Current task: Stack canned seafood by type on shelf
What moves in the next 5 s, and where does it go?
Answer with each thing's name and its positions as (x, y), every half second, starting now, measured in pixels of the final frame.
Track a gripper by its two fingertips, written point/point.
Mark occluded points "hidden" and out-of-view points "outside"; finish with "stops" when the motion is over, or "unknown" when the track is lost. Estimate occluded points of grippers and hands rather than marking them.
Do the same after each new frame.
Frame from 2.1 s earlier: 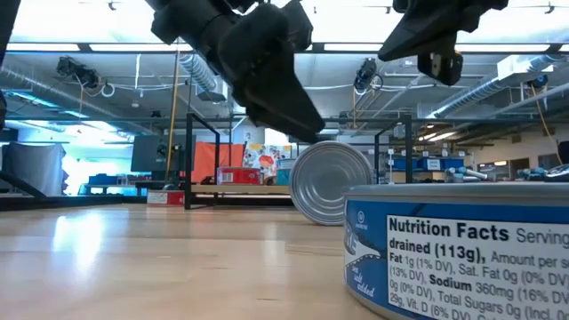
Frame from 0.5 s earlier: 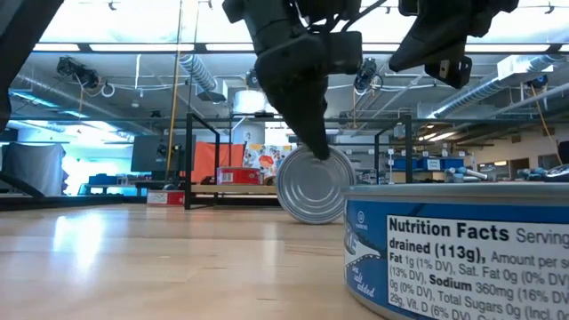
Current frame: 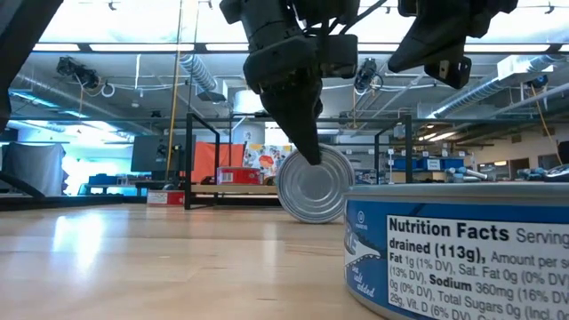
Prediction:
red-labeled seafood can: (315, 184) (288, 144) (272, 125) (253, 129) (248, 144) (247, 151) (247, 159) (246, 162) stops
robot's left gripper: (316, 165)/(314, 163) (291, 127)/(288, 130) (274, 114)/(275, 119) (256, 113)/(257, 120) (249, 138)/(250, 146) (251, 141)/(253, 149) (249, 147)/(250, 155) (248, 151)/(249, 160) stops
robot's right gripper: (389, 70)/(389, 71) (398, 54)/(398, 56) outside outside outside (398, 11)/(398, 12) (395, 5)/(395, 6) (395, 4)/(395, 5) (395, 4)/(395, 5) outside outside

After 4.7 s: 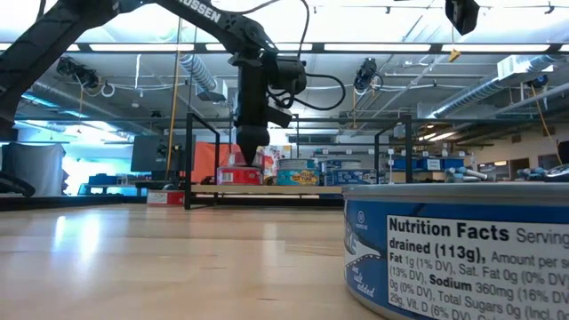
robot's left gripper: (248, 156)/(249, 164) (247, 155)/(247, 163) (258, 141)/(260, 143) (287, 111)/(287, 111) (288, 72)/(288, 72) (282, 44)/(282, 44) (282, 40)/(282, 40) (272, 71)/(272, 70) stops
robot's right gripper: outside outside outside outside (379, 12)/(379, 13) (388, 36)/(388, 37) (420, 88)/(420, 89) outside outside (534, 199)/(535, 199) (542, 169)/(542, 169)

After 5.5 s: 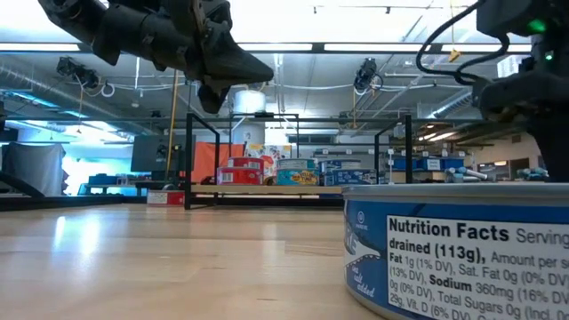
teal yellowfin tuna can: hidden hidden hidden hidden hidden (339, 210) (339, 210) (336, 210) (321, 209) (304, 206) (298, 196)
robot's left gripper: (273, 74)/(273, 74) (270, 80)/(270, 80) (273, 109)/(273, 109) (293, 109)/(293, 108) (292, 113)/(292, 112) (291, 122)/(291, 121) (290, 124)/(290, 124) (298, 167)/(298, 167) (290, 190)/(291, 190) (288, 196)/(288, 196) (292, 196)/(292, 196)
robot's right gripper: outside (524, 205)/(526, 206) (448, 185)/(449, 186) (467, 156)/(468, 157) (490, 196)/(491, 197) (398, 198)/(399, 200) (390, 161)/(390, 162) (399, 195)/(399, 195) (339, 203)/(339, 203) (336, 204)/(336, 204) (326, 209)/(326, 209)

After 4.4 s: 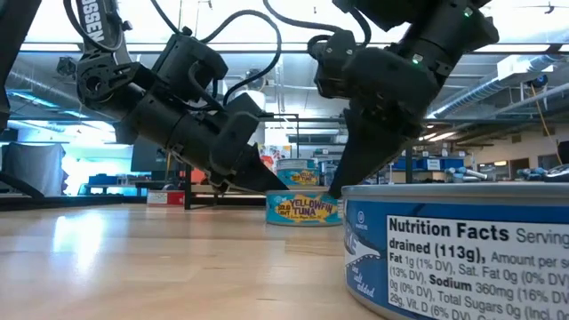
teal yellowfin tuna can: (305, 208) (300, 198) (294, 188) (288, 181) (281, 182) (282, 182) (297, 183) (304, 184) (301, 184) stops
robot's left gripper: (288, 195)/(289, 194) (293, 195)/(293, 194) (284, 209)/(284, 208) (278, 218)/(278, 218) (277, 218)/(277, 218) (271, 220)/(271, 220) (237, 176)/(237, 176) (259, 149)/(259, 149) (264, 145)/(265, 140) stops
robot's right gripper: (334, 197)/(334, 198) (327, 211)/(328, 211) (313, 186)/(313, 186) (296, 147)/(297, 148) (287, 143)/(287, 144) (285, 143)/(286, 144) (291, 122)/(292, 123) (307, 165)/(307, 165) (301, 157)/(307, 161) (279, 130)/(292, 133) (297, 158)/(304, 163)

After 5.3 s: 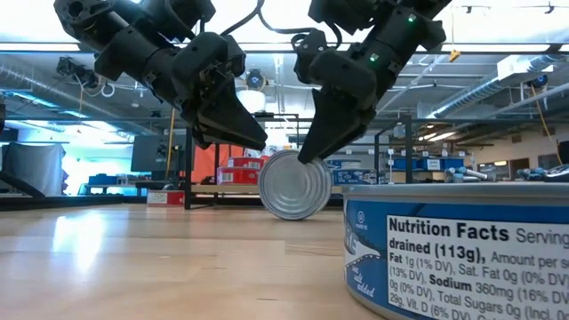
teal yellowfin tuna can: (295, 185) (285, 195) (304, 196) (310, 199) (303, 200) (309, 204) stops
robot's left gripper: (264, 147)/(266, 140) (263, 147)/(265, 140) (263, 148)/(266, 140) (263, 148)/(266, 140) (263, 148)/(266, 140) (263, 148)/(267, 140) (263, 148)/(267, 141) (264, 147)/(266, 142) (269, 138)/(269, 138) (245, 151)/(245, 151) (271, 192)/(271, 191)
robot's right gripper: (302, 163)/(308, 167) (301, 153)/(306, 153) (304, 149)/(305, 149) (306, 162)/(306, 162) (308, 182)/(309, 182) (321, 196)/(321, 196) (320, 198)/(321, 198) (324, 195)/(324, 196) (303, 149)/(303, 150) (311, 135)/(311, 136) (365, 176)/(365, 176)

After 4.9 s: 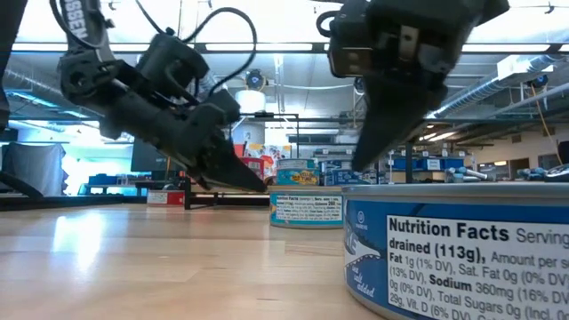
teal yellowfin tuna can: (311, 207) (311, 208) (309, 209) (310, 209) (311, 210) (303, 202) (296, 189) (291, 183) (286, 182) stops
robot's left gripper: (264, 189)/(264, 189) (302, 205)/(302, 205) (304, 214)/(304, 214) (299, 221)/(299, 221) (303, 215)/(303, 215) (304, 214)/(304, 214) (303, 216)/(303, 215) (303, 216)/(303, 215) (303, 215)/(303, 215) (285, 210)/(285, 210) (267, 180)/(267, 180)
robot's right gripper: (358, 169)/(358, 170) (346, 189)/(346, 189) (328, 185)/(329, 186) (342, 172)/(342, 173) (344, 178)/(344, 178) (341, 228)/(341, 228) (311, 184)/(312, 185) (285, 141)/(286, 143) (277, 133)/(278, 135) (276, 135)/(277, 136) (263, 105)/(267, 117)

